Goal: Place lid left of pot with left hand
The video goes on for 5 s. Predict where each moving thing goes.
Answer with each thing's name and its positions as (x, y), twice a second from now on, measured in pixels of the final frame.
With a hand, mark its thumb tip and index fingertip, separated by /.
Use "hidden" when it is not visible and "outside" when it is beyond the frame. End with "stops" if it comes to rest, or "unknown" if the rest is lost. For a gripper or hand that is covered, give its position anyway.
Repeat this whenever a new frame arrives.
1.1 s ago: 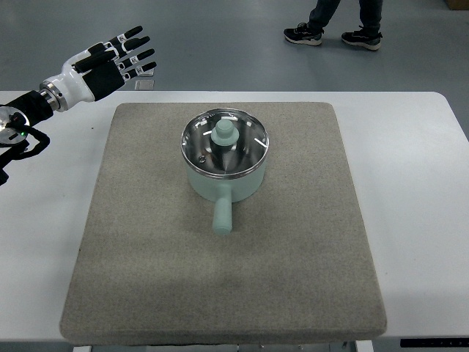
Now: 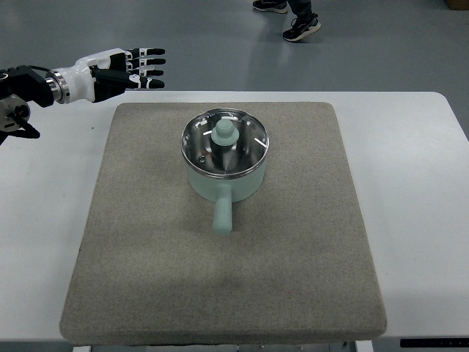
glass lid with mint green knob: (225, 142) (225, 142) (225, 142) (225, 142) (225, 142) (225, 141) (226, 140) (225, 132) (208, 117) (147, 103) (136, 135)
white and black five-fingered robot hand: (163, 84)/(163, 51) (173, 124)/(200, 75) (192, 133)/(241, 90) (211, 143)/(262, 112) (213, 138)/(252, 120) (216, 136)/(244, 124) (219, 134)/(238, 128) (218, 125)/(237, 118) (200, 109)/(219, 101) (139, 97)/(155, 87) (128, 132)/(143, 121)

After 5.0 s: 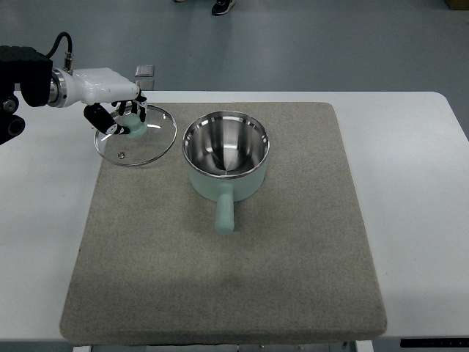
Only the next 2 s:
glass lid with mint green knob: (136, 134) (139, 146) (139, 149) (139, 152) (139, 155)
white and black five-fingered robot hand: (128, 131)/(143, 120) (131, 143)/(144, 132) (137, 113)/(141, 90) (144, 84)/(137, 48) (149, 61)/(134, 16)

